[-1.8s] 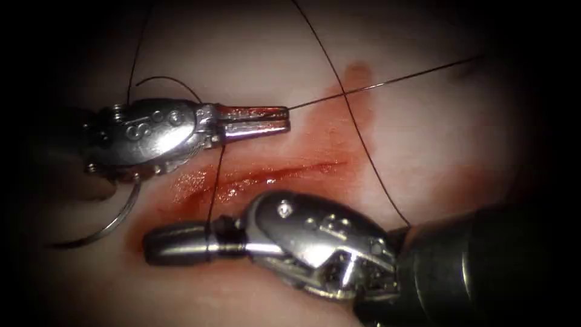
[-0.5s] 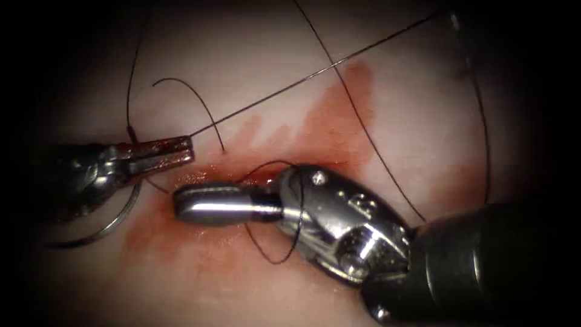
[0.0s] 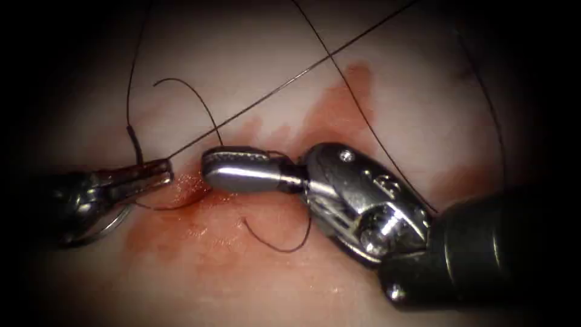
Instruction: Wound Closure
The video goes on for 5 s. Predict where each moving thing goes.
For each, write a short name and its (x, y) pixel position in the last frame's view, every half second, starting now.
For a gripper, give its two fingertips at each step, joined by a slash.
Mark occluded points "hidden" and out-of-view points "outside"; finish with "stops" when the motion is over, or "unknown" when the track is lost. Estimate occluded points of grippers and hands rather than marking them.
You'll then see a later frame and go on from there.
black suture thread: (292, 104) (294, 114) (298, 132) (303, 124) (309, 115) (313, 110) (310, 115) (310, 111) (306, 108) (302, 104) (298, 102)
curved metal needle: (124, 212) (124, 209) (124, 209) (125, 210) (126, 210) (127, 211) (127, 211) (127, 211) (128, 211) (133, 213) (137, 215)
left gripper: (169, 163)/(172, 177) (172, 213)/(173, 228) (229, 254)/(232, 272) (252, 186)/(256, 203) (276, 117)/(279, 135) (294, 68)/(296, 86) (282, 96)/(284, 111) (248, 116)/(249, 130) (219, 137)/(221, 150) (197, 156)/(200, 170) (172, 174)/(177, 189)
right gripper: (204, 157)/(204, 173) (210, 119)/(192, 177) (187, 122)/(163, 177) (166, 155)/(149, 215) (146, 189)/(134, 253) (127, 220)/(123, 289) (120, 232)/(127, 306) (132, 218)/(140, 286) (143, 197)/(152, 264) (163, 183)/(170, 244) (173, 174)/(184, 231)

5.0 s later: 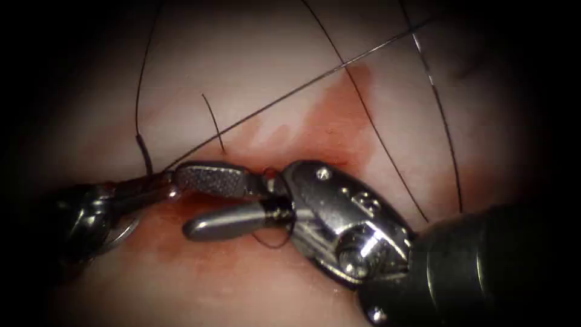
black suture thread: (298, 102) (300, 114) (304, 123) (307, 125) (309, 120) (303, 114) (305, 114) (287, 98) (265, 87) (238, 93) (237, 101)
left gripper: (172, 174)/(177, 189) (178, 228)/(181, 244) (206, 234)/(210, 251) (231, 224)/(234, 241) (237, 210)/(240, 228) (238, 208)/(241, 225) (230, 209)/(231, 226) (212, 112)/(214, 129) (198, 35)/(201, 51) outside outside
right gripper: (173, 174)/(184, 231) (182, 163)/(189, 217) (191, 139)/(192, 189) (204, 130)/(191, 177) (227, 118)/(207, 158) (207, 105)/(185, 143) (197, 129)/(192, 138) (209, 129)/(205, 139) (220, 140)/(217, 151) (229, 195)/(226, 204) (226, 241)/(222, 249)

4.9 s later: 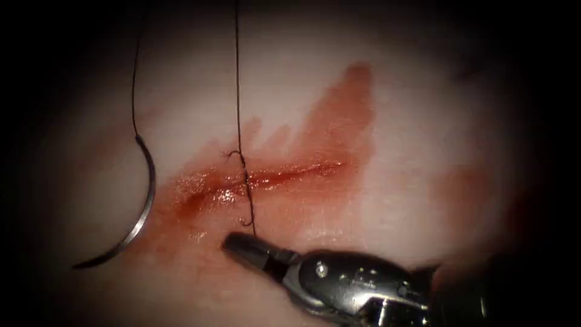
black suture thread: (238, 100) (236, 107) (235, 114) (238, 118) (240, 121) (234, 123) (239, 120) (259, 115) (258, 108) stops
left gripper: outside outside outside outside outside outside outside (230, 7)/(237, 32) (188, 61)/(198, 88) (153, 104)/(164, 131) (143, 111)/(154, 134)
right gripper: (228, 236)/(223, 244) (220, 261)/(215, 270) (213, 281)/(208, 290) outside outside (232, 319)/(229, 324) (248, 280)/(245, 286) (176, 196)/(156, 253) (119, 172)/(108, 209) (96, 159)/(94, 171) (110, 136)/(107, 149)

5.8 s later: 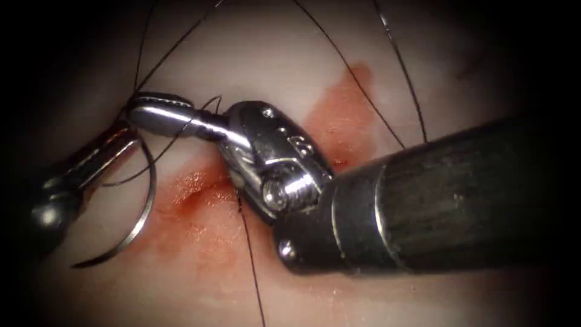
black suture thread: (254, 109) (259, 109) (263, 109) (268, 109) (268, 104) (272, 114) (272, 118) (269, 118) (266, 125) (265, 147) (265, 172)
left gripper: (128, 124)/(137, 138) (152, 118)/(161, 133) (175, 112)/(185, 127) (199, 106)/(209, 122) (205, 113)/(214, 129) (209, 134)/(217, 150) (202, 143)/(210, 159) (198, 143)/(206, 160) (182, 185)/(188, 201) outside outside
right gripper: (132, 99)/(128, 114) (146, 130)/(146, 143) (159, 161)/(163, 173) (173, 193)/(181, 203) (194, 236)/(204, 244) (231, 301)/(242, 307) (226, 302)/(285, 326) (237, 318)/(255, 326) (251, 286)/(260, 291) (246, 223)/(255, 229) (235, 154)/(244, 163)

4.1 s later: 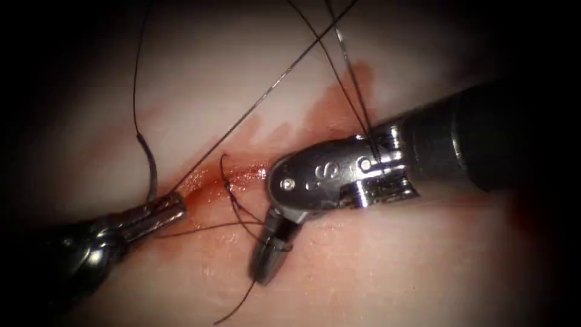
black suture thread: (265, 127) (265, 152) (265, 177) (284, 189) (293, 187) (288, 186) (279, 186) (275, 183) (279, 159) (284, 130) (289, 101)
curved metal needle: (141, 218) (141, 218) (141, 218) (135, 208) (140, 211) (141, 212) (141, 212) (144, 215) (147, 221) (150, 227) (152, 234)
left gripper: (178, 195)/(184, 212) outside outside outside outside outside outside outside outside outside (216, 166)/(229, 203)
right gripper: (254, 277)/(263, 282) (243, 209)/(253, 216) (233, 141)/(242, 150) (219, 89)/(225, 98) (233, 99)/(239, 109) (231, 89)/(238, 98) (225, 70)/(231, 81) (225, 58)/(230, 68) (252, 93)/(258, 119) (285, 139)/(292, 185) (317, 185)/(325, 251)

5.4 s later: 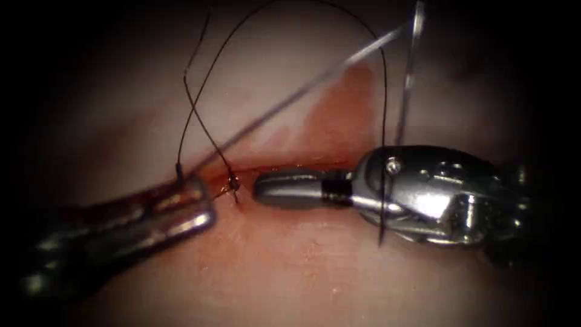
black suture thread: (290, 98) (300, 95) (295, 86) (295, 86) (292, 89) (268, 86) (263, 95) (261, 95) (278, 103) (292, 107) (289, 105)
left gripper: (202, 183)/(212, 218) (241, 173)/(251, 205) (269, 79)/(277, 105) (218, 88)/(223, 107) (207, 117)/(211, 133) (172, 129)/(178, 144) (184, 163)/(192, 180) (184, 180)/(191, 196) (214, 205)/(219, 223) (234, 200)/(240, 220) (238, 201)/(243, 220)
right gripper: (255, 183)/(254, 194) (143, 127)/(142, 139) (103, 183)/(103, 195) (96, 241)/(99, 256) (132, 206)/(135, 221) (165, 150)/(168, 185) (173, 127)/(178, 162) (178, 127)/(183, 162) (176, 123)/(180, 156) (203, 112)/(188, 157) (212, 89)/(184, 131)

